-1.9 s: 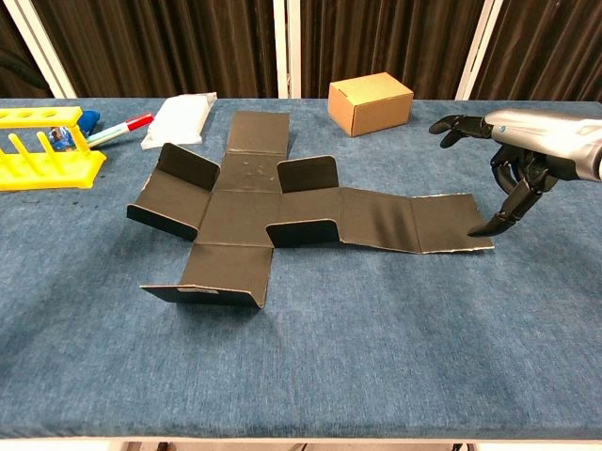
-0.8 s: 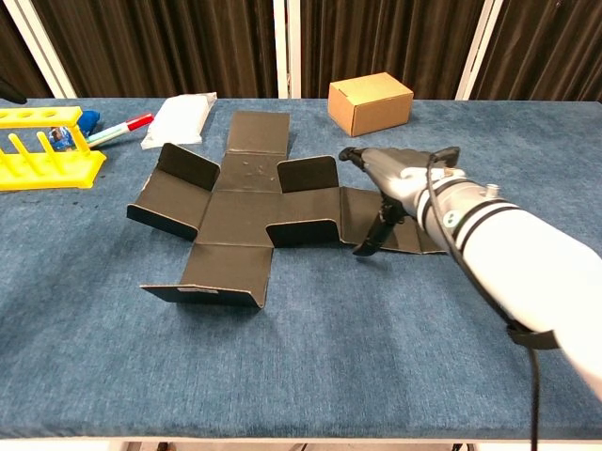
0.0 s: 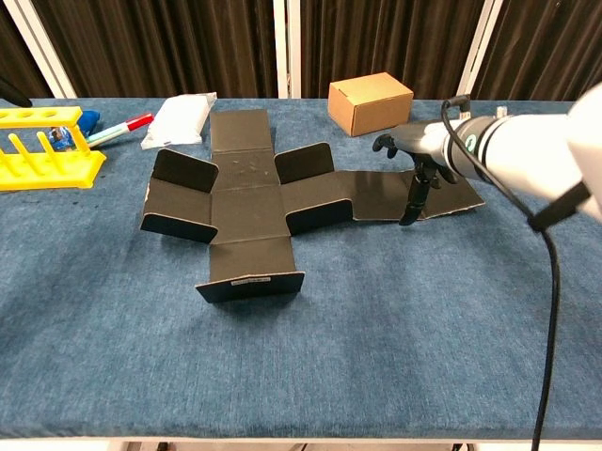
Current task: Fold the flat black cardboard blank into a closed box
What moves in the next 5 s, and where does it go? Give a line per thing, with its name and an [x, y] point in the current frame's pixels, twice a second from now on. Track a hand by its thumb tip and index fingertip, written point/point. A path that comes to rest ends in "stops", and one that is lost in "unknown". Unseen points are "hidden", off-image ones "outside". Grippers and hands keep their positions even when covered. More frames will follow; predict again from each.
black cardboard box: [275, 201] [275, 201] [275, 202] [277, 212] [276, 220] [269, 218] [265, 216] [273, 222] [277, 216] [269, 215] [261, 218]
left robot hand: [0, 193]/[31, 104] [0, 197]/[29, 106] [0, 207]/[29, 113] [10, 220]/[47, 131] [48, 233]/[85, 128] [99, 244]/[135, 140] [148, 240]/[182, 128] [185, 242]/[208, 136] [205, 255]/[227, 159] [217, 265]/[227, 177] [222, 268]/[222, 188]
right robot hand: [402, 224]/[373, 148] [379, 227]/[344, 158] [371, 229]/[344, 171] [373, 230]/[343, 170] [374, 231]/[340, 168] [363, 224]/[328, 161] [359, 212]/[307, 148] [358, 194]/[283, 137] [348, 183]/[255, 136] [323, 181]/[226, 128] [304, 179]/[202, 107]

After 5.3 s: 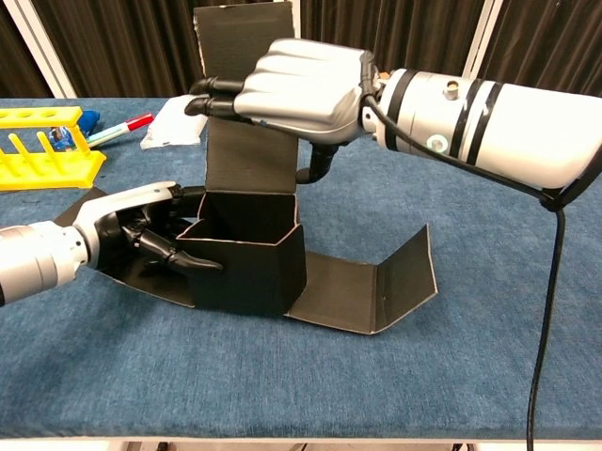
black cardboard box: [256, 221] [240, 214] [175, 127] [119, 67] [118, 60] [141, 75] [160, 117] [192, 168] [208, 203] [212, 209] [214, 211]
left robot hand: [222, 268]/[218, 194] [200, 241]/[198, 174] [143, 141]/[135, 99] [87, 43]/[92, 30] [85, 33]/[92, 22] [109, 66]/[103, 42] [137, 137]/[141, 68] [176, 209]/[175, 126] [193, 252]/[196, 163] [192, 261]/[196, 174] [199, 248]/[199, 176]
right robot hand: [297, 178]/[190, 90] [307, 152]/[224, 51] [388, 52]/[327, 0] [387, 4]/[327, 0] [316, 1]/[247, 0] [259, 0]/[188, 0] [218, 109]/[169, 26] [247, 198]/[207, 146] [265, 247]/[224, 208] [267, 258]/[212, 215] [274, 258]/[214, 217]

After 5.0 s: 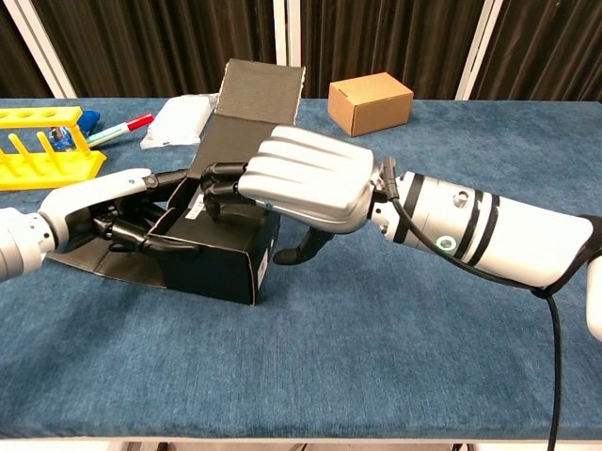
black cardboard box: [214, 211] [215, 210] [217, 209] [217, 203] [218, 200] [220, 200] [222, 197] [230, 197] [246, 205] [257, 204] [256, 210]
left robot hand: [199, 248]/[199, 176] [199, 244]/[198, 176] [198, 242]/[198, 175] [199, 242]/[198, 173] [203, 240]/[199, 171] [205, 239]/[199, 170] [202, 244]/[199, 170] [197, 253]/[203, 182] [197, 255]/[213, 210] [199, 253]/[217, 189] [187, 260]/[207, 193]
right robot hand: [274, 258]/[214, 217] [280, 264]/[219, 219] [285, 269]/[224, 221] [286, 273]/[224, 223] [291, 270]/[227, 220] [303, 268]/[241, 220] [307, 268]/[254, 227] [309, 254]/[257, 207] [325, 250]/[254, 177] [365, 232]/[291, 129] [393, 265]/[357, 150]

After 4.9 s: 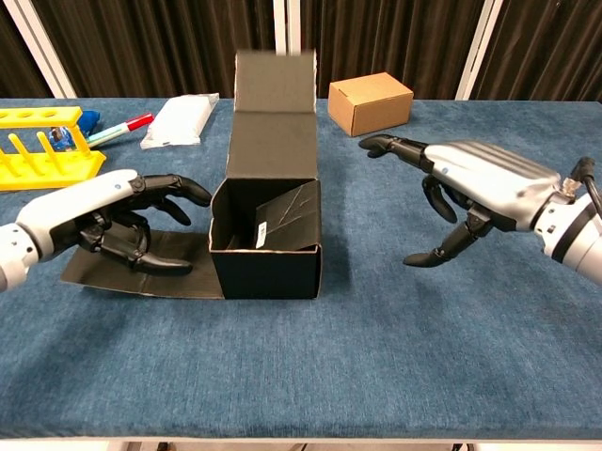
black cardboard box: [256, 210] [256, 211] [245, 204] [235, 160] [226, 89] [243, 150] [248, 169] [252, 180] [256, 203] [258, 212] [258, 211]
left robot hand: [191, 268]/[211, 202] [173, 231]/[190, 159] [137, 217]/[157, 144] [113, 193]/[129, 157] [147, 256]/[160, 202] [169, 148]/[187, 93] [183, 174]/[211, 106] [193, 195]/[228, 156] [202, 225]/[235, 204] [202, 252]/[236, 226] [197, 275]/[233, 235]
right robot hand: [404, 261]/[359, 144] [349, 280]/[350, 178] [274, 270]/[309, 180] [244, 215]/[290, 150] [248, 132]/[303, 87] [257, 201]/[303, 137] [263, 227]/[301, 151] [268, 237]/[299, 161] [274, 262]/[297, 181] [279, 275]/[298, 190] [281, 278]/[300, 192]

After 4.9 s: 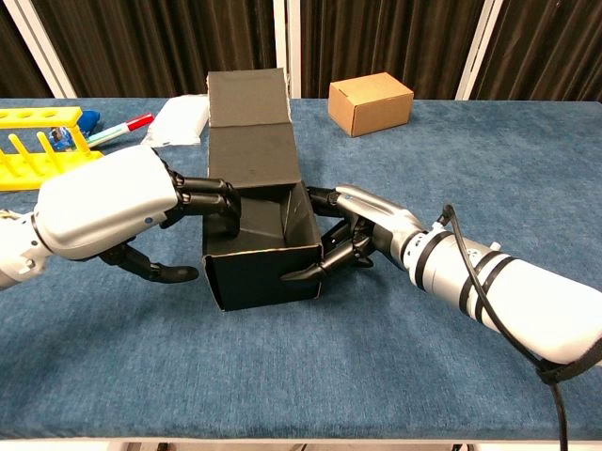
black cardboard box: [259, 210] [256, 214] [250, 205] [256, 181] [256, 175] [259, 183] [260, 184] [261, 179] [255, 163] [251, 178] [238, 197]
left robot hand: [198, 273]/[234, 234] [195, 281]/[229, 241] [194, 271]/[223, 223] [168, 239]/[208, 147] [162, 219]/[190, 120] [177, 220]/[193, 139] [202, 238]/[213, 151] [223, 233]/[226, 152] [213, 232]/[215, 137] [208, 232]/[213, 143] [185, 213]/[202, 143]
right robot hand: [281, 277]/[300, 192] [278, 279]/[298, 193] [273, 269]/[295, 185] [273, 240]/[297, 164] [278, 238]/[299, 156] [315, 245]/[326, 157] [371, 230]/[371, 143] [378, 203]/[380, 130] [320, 142]/[319, 101] [271, 102]/[265, 57] [234, 151]/[231, 108]

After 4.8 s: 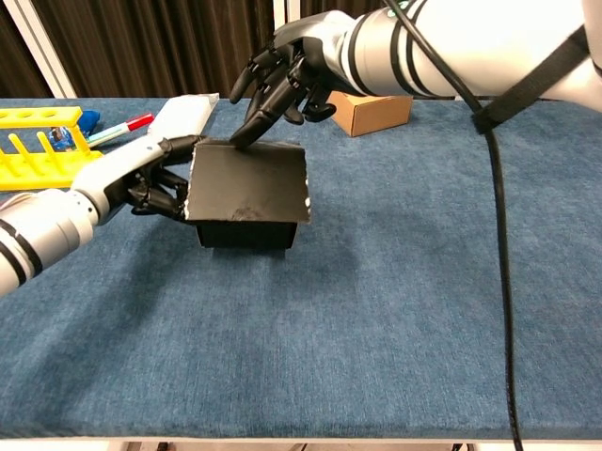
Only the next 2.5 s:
black cardboard box: [247, 192] [223, 204] [224, 208] [226, 207] [232, 200] [238, 197]
left robot hand: [199, 218]/[209, 141] [165, 205]/[193, 147] [133, 195]/[154, 139] [111, 171]/[137, 122] [100, 155]/[136, 105] [94, 174]/[119, 106]
right robot hand: [234, 143]/[232, 101] [233, 163]/[229, 119] [226, 199]/[211, 140] [227, 221]/[203, 160] [246, 210]/[222, 160] [263, 190]/[241, 148]

